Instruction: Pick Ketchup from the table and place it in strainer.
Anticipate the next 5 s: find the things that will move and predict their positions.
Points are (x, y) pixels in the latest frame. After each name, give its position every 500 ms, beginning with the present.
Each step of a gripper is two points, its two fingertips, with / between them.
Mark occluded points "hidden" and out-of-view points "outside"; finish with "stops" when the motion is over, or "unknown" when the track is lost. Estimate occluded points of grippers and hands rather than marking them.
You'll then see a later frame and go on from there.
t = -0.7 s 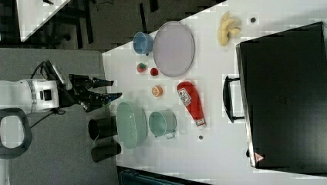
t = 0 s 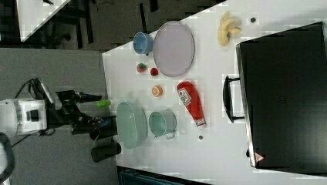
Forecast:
red ketchup bottle: (191, 102) (191, 102) (191, 102) (191, 102) (190, 102) (189, 101) (181, 101) (152, 106) (123, 112) (113, 116) (120, 118)
black robot gripper: (102, 98)/(110, 121) (133, 97)/(137, 111) (164, 97)/(163, 100) (183, 98)/(179, 97) (191, 102)/(188, 100) (199, 105)/(195, 103) (191, 105)/(187, 103) (162, 111)/(159, 110) (133, 117)/(130, 116) (120, 120)/(117, 119) (123, 120)/(120, 119)

